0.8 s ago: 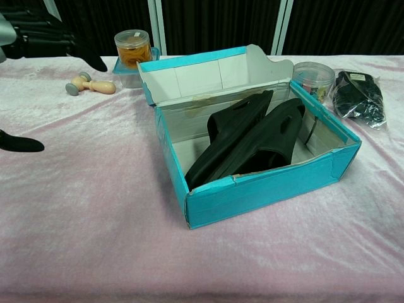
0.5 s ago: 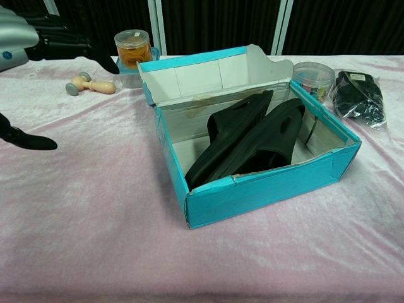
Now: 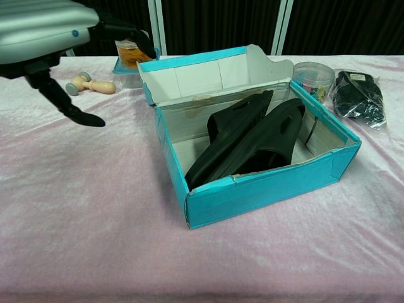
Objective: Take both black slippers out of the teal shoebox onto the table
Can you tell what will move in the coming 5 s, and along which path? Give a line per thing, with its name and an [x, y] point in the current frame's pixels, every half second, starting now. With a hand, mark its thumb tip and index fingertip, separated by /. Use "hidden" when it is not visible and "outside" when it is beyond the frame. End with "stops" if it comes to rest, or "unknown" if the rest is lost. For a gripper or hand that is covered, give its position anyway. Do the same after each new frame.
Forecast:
black slipper: [229, 139] [229, 139] [235, 140] [243, 137] [214, 112] [163, 64] [66, 92] [28, 145] [52, 171] [59, 178] [59, 178]
black slipper: [259, 148] [259, 148] [264, 150] [271, 149] [254, 151] [250, 151] stops
teal shoebox: [245, 138] [245, 138] [245, 138] [250, 136] [238, 136] [235, 136] stops
left robot hand: [104, 124]/[155, 57] [187, 126]/[226, 72] [225, 133]/[257, 92] [239, 120]/[265, 96] [217, 91]/[242, 69] [168, 27]/[204, 12] [63, 63]/[97, 46] [15, 127]/[51, 84] outside outside outside
right robot hand: outside outside outside outside outside outside outside [392, 78]/[403, 13] [339, 98]/[312, 28] [292, 123]/[246, 71] [284, 147]/[236, 114]

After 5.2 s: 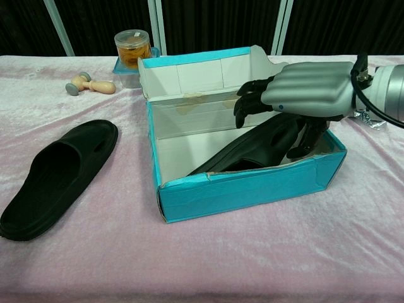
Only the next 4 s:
black slipper: [250, 151] [247, 153] [234, 125] [264, 56] [354, 43] [383, 78] [381, 104] [369, 130] [367, 133]
teal shoebox: [235, 136] [233, 136] [226, 136] stops
right robot hand: [288, 156]/[239, 127] [275, 162]/[238, 138] [266, 134]/[236, 104] [285, 81]/[259, 30] outside outside outside [403, 104]/[373, 62] outside

